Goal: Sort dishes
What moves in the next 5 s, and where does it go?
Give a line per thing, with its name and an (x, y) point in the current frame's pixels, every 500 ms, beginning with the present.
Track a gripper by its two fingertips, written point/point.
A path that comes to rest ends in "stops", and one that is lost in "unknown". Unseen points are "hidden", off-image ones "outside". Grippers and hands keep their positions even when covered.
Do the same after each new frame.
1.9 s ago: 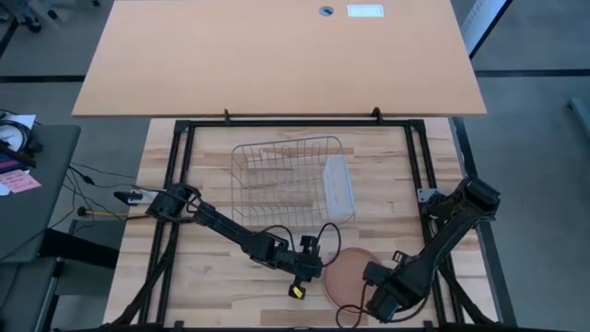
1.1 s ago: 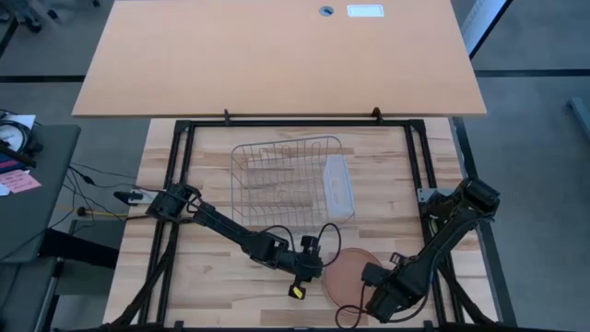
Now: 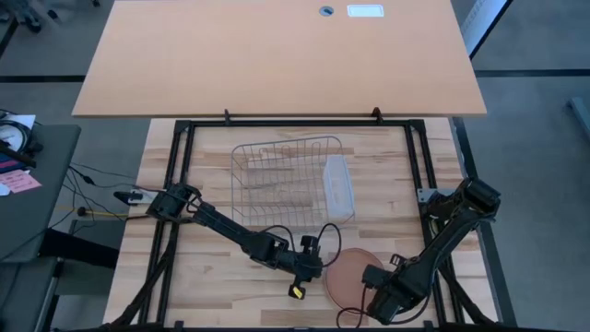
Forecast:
orange plate: (355, 280) (355, 280) (356, 281) (356, 281) (357, 281) (360, 280) (369, 280) stops
robot's left gripper: (322, 271)/(321, 274) (322, 271)/(321, 274) (322, 271)/(321, 274) (323, 270)/(322, 273) (323, 270)/(323, 274) (324, 270)/(323, 273) (334, 261)/(333, 264) (344, 270)/(338, 277) (347, 279)/(337, 282) stops

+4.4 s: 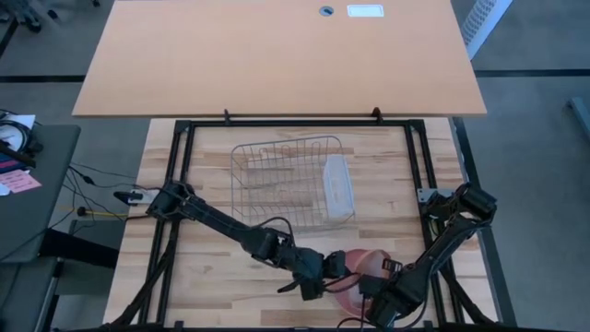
orange plate: (372, 279) (370, 276) (369, 275) (366, 275) (367, 272) (369, 270) (369, 272) (362, 279) (351, 281) (332, 280) (307, 262)
robot's left gripper: (350, 276)/(340, 278) (346, 279)/(337, 279) (347, 278)/(338, 277) (345, 276)/(342, 276) (345, 274)/(343, 274) (347, 276)/(345, 276) (348, 279)/(346, 279) (339, 297)/(337, 298) (330, 298)/(328, 301) (310, 309)/(309, 311) (290, 270)/(290, 271)
robot's right gripper: (381, 295)/(381, 295) (380, 294)/(380, 294) (380, 294)/(380, 294) (380, 294)/(380, 294) (383, 293)/(383, 292) (389, 275)/(389, 272) (377, 256)/(377, 253) (376, 258)/(377, 254) (375, 292)/(377, 277) (387, 280)/(392, 262) (377, 289)/(379, 271)

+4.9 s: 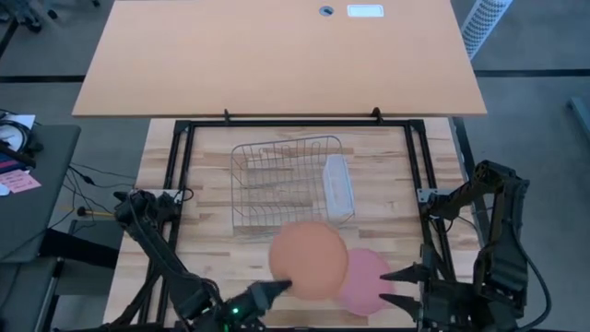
orange plate: (308, 260) (304, 270) (301, 280) (301, 280) (302, 273) (302, 259) (300, 288) (298, 318) (299, 325) (296, 316) (282, 320)
robot's left gripper: (291, 279)/(291, 279) (287, 265)/(285, 264) (277, 283)/(276, 282) (277, 282)/(277, 281) (277, 281)/(277, 281) (283, 256)/(283, 256) (273, 315)/(272, 316) outside outside (266, 322)/(264, 323) outside
robot's right gripper: (380, 294)/(381, 276) (362, 260)/(365, 245) (359, 241)/(364, 225) (359, 239)/(364, 224) (359, 241)/(363, 226) (358, 241)/(363, 225) (361, 236)/(366, 221) (362, 244)/(365, 228) (361, 244)/(365, 228) (361, 244)/(364, 229) (365, 325)/(358, 307)

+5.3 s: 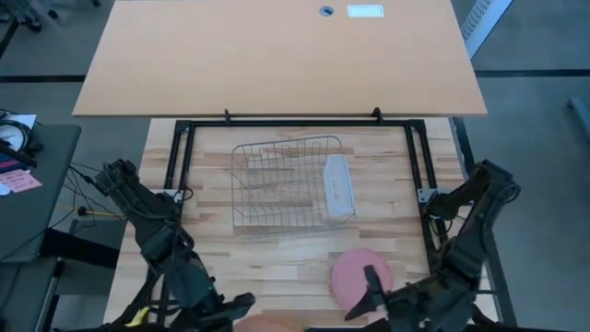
orange plate: (267, 330) (281, 330) (294, 327) (298, 321) (298, 322) (300, 319) (304, 302) (309, 264) (330, 215) (352, 165) (365, 126)
robot's left gripper: outside outside (259, 330)/outside (260, 326)/(259, 327) (260, 325)/(259, 326) (266, 317)/(257, 323) (274, 270)/(265, 284) (247, 222)/(249, 238) stops
robot's right gripper: outside/(345, 318) outside/(328, 324) outside/(331, 328) outside/(335, 330) outside outside outside (342, 303)/(342, 303) (440, 192)/(440, 192) (380, 181)/(380, 181) (352, 166)/(352, 166)

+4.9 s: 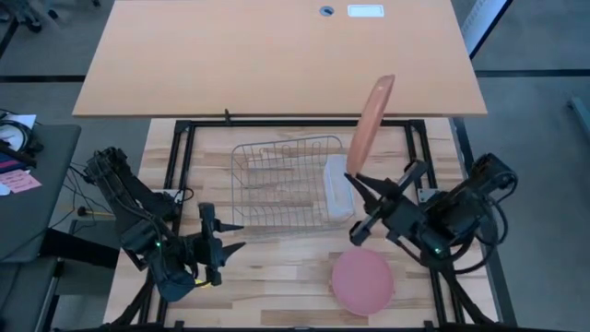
orange plate: (370, 125) (348, 126) (327, 133) (308, 161) (303, 175) (299, 185) (300, 187) (300, 189) (300, 187) (302, 185) (309, 181)
robot's left gripper: (244, 227)/(246, 242) (245, 225)/(248, 240) (246, 223)/(248, 237) (238, 195)/(243, 207) (234, 188)/(240, 200) (234, 187)/(240, 200) (233, 187)/(240, 200) (234, 189)/(240, 202) (234, 185)/(240, 197) (254, 167)/(257, 179) (301, 174)/(298, 185)
robot's right gripper: (351, 169)/(351, 169) (355, 143)/(355, 143) (321, 159)/(321, 159) (304, 181)/(304, 181) (302, 200)/(302, 200) (295, 203)/(295, 203) (296, 204)/(296, 204) (297, 204)/(297, 204) (298, 199)/(298, 199) (303, 202)/(303, 202) (311, 200)/(311, 200)

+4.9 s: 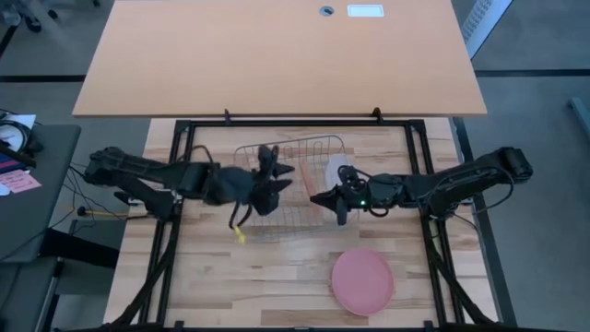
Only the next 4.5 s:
orange plate: (309, 182) (309, 181) (307, 177) (313, 149) (330, 126) (324, 127) (324, 128) (325, 129) (325, 133) (324, 136)
robot's left gripper: (297, 172)/(294, 183) (306, 150)/(304, 164) (291, 148)/(290, 160) (282, 149)/(283, 161) (296, 160)/(301, 169) (292, 148)/(303, 162) (298, 145)/(307, 158) (305, 148)/(309, 155) (302, 154)/(306, 159) (301, 157)/(305, 162)
robot's right gripper: (311, 198)/(311, 198) (312, 197)/(312, 197) (310, 195)/(310, 195) (325, 163)/(325, 163) (345, 145)/(345, 145) (342, 144)/(342, 144) (342, 143)/(342, 143) (340, 144)/(340, 143) (337, 146)/(337, 146) (329, 162)/(329, 161)

